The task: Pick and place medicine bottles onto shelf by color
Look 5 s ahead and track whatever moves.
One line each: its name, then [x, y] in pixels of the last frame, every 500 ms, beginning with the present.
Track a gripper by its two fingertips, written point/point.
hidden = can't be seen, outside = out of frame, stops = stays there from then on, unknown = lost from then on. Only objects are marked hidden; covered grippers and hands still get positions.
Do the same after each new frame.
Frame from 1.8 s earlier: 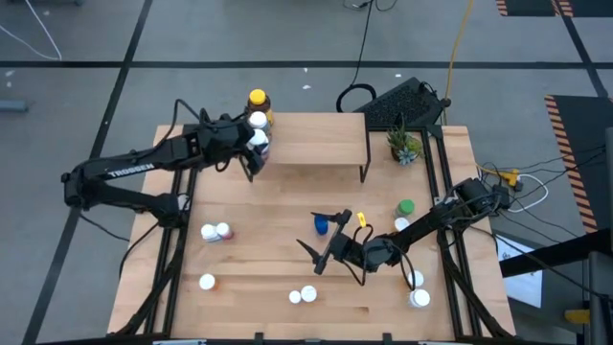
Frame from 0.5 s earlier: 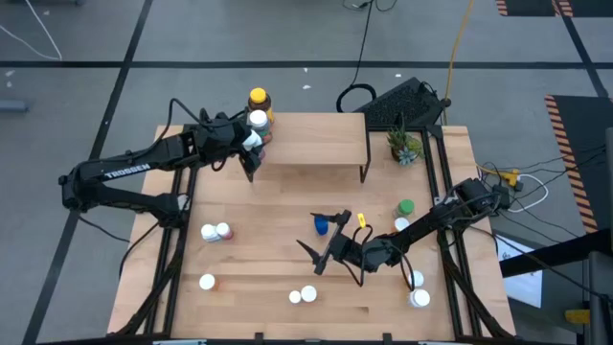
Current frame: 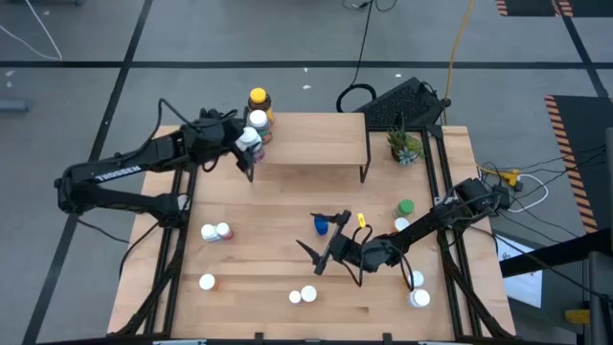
robot's left gripper: [243, 119]/[260, 141] [223, 126]/[241, 147] [226, 141]/[237, 151] [237, 141]/[244, 147] [238, 141]/[245, 147] [247, 170]/[251, 178] [275, 200]/[276, 210] [277, 213]/[278, 223] [279, 212]/[279, 225] [291, 195]/[294, 214] [298, 202]/[298, 219]
robot's right gripper: [297, 239]/[310, 214] [297, 239]/[310, 214] [296, 242]/[308, 216] [296, 241]/[308, 216] [296, 242]/[308, 216] [303, 239]/[314, 213] [323, 249]/[325, 223] [323, 244]/[332, 221] [322, 242]/[333, 222] [317, 232]/[328, 212] [325, 227]/[331, 212]

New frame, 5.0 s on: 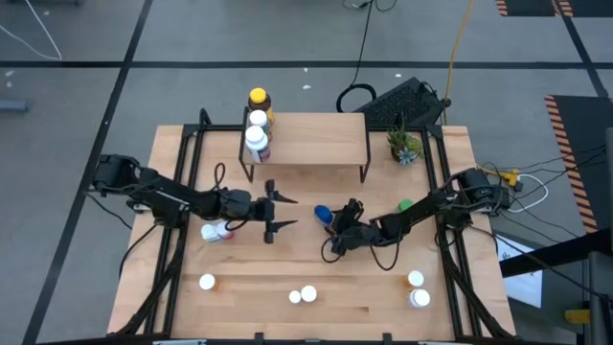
jar with blue lid: [325, 217] [321, 218] [317, 219] [316, 219] [315, 210] [310, 177] [306, 123] [305, 105] [303, 111] [300, 117] [297, 118]
robot's left gripper: [299, 204]/[298, 221] [304, 203]/[303, 221] [314, 209]/[312, 225] [314, 211]/[313, 222] [314, 205]/[313, 216] [309, 172]/[310, 185] [303, 104]/[307, 117] [303, 93]/[307, 105] [299, 103]/[302, 114] [297, 108]/[300, 119] [294, 104]/[298, 120]
robot's right gripper: [325, 228]/[331, 213] [321, 227]/[324, 214] [319, 228]/[319, 218] [319, 228]/[319, 218] [319, 228]/[321, 210] [343, 217]/[346, 197] stops

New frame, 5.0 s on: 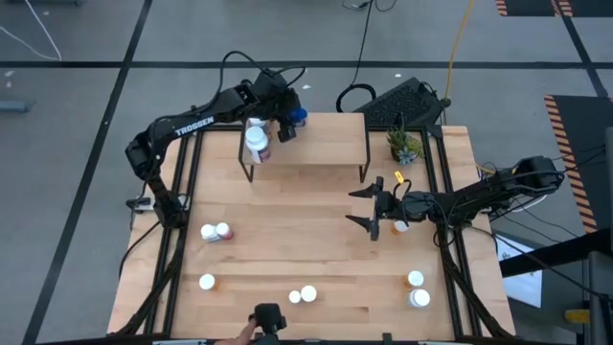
robot's left gripper: [294, 105]/[299, 120] [293, 99]/[298, 116] [299, 99]/[304, 115] [307, 128]/[309, 143] [293, 158]/[295, 164] [285, 189]/[287, 194] [278, 190]/[282, 197] [278, 187]/[283, 196] [278, 184]/[283, 193] stops
robot's right gripper: [345, 215]/[348, 194] [345, 215]/[348, 194] [345, 215]/[348, 194] [345, 213]/[347, 193] [331, 180]/[336, 163] [306, 134]/[312, 118] [303, 124]/[309, 107] [300, 122]/[305, 110] [299, 119]/[303, 109] stops

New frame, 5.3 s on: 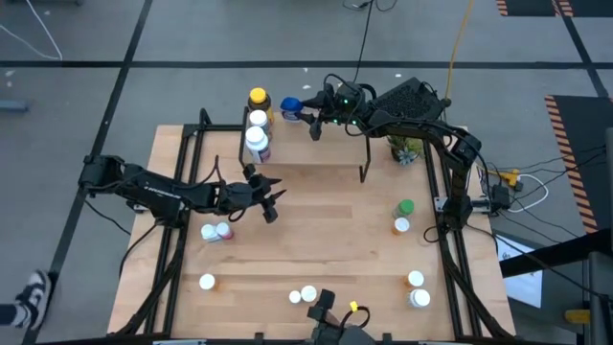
robot's left gripper: [282, 181]/[286, 190] [282, 180]/[287, 189] [283, 180]/[287, 189] [282, 183]/[286, 192] [281, 185]/[286, 194] [281, 185]/[286, 194] [282, 186]/[286, 195] [280, 200]/[281, 211] [276, 218]/[276, 238] [272, 224]/[272, 244] [242, 221]/[247, 237]
robot's right gripper: [295, 112]/[299, 103] [298, 101]/[302, 91] [293, 103]/[295, 95] [291, 115]/[293, 106] [294, 114]/[296, 105] [294, 114]/[296, 105] [295, 113]/[297, 98] [296, 140]/[295, 120] [307, 213]/[302, 192] [321, 250]/[313, 230] [313, 245]/[309, 225]

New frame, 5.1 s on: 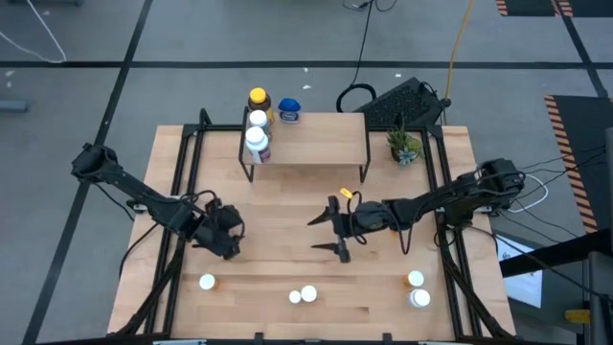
small pink bottle with white cap: hidden [225, 231] [235, 232] [259, 235] [274, 239] [283, 241] [289, 234] stops
robot's left gripper: [238, 220]/[244, 236] [218, 215]/[227, 229] [225, 223]/[229, 232] [264, 228]/[267, 238] [279, 234]/[280, 245] [283, 233]/[283, 245] [286, 228]/[288, 243] [292, 219]/[296, 241] [298, 223]/[301, 238] [292, 225]/[294, 237] [294, 228]/[295, 239]
robot's right gripper: [311, 247]/[307, 226] [306, 251]/[303, 231] [306, 251]/[303, 230] [297, 253]/[294, 233] [283, 253]/[282, 234] [285, 250]/[285, 232] [285, 244]/[285, 233] [290, 237]/[290, 225] [291, 237]/[290, 225] [302, 232]/[302, 216] [292, 240]/[290, 218]

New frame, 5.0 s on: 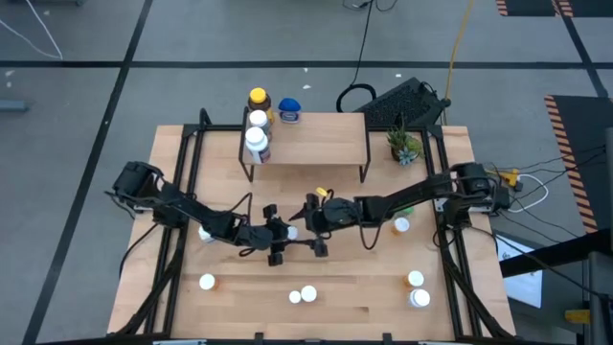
small pink bottle with white cap: [292, 235] [293, 235] [296, 231] [300, 228] [298, 171] [288, 126] stops
robot's left gripper: [294, 229]/[296, 240] [295, 230]/[297, 241] [295, 229]/[297, 240] [288, 224]/[292, 243] [283, 221]/[289, 242] [282, 218]/[288, 239] [282, 217]/[288, 238] [282, 217]/[288, 238] [275, 219]/[283, 239] stops
robot's right gripper: [292, 240]/[289, 219] [288, 242]/[286, 224] [289, 238]/[288, 227] [294, 232]/[293, 221] [291, 173]/[292, 161] [283, 127]/[286, 117] [284, 125]/[288, 115] [284, 126]/[289, 114] [292, 136]/[297, 122] [308, 155]/[314, 139] [309, 220]/[309, 202]

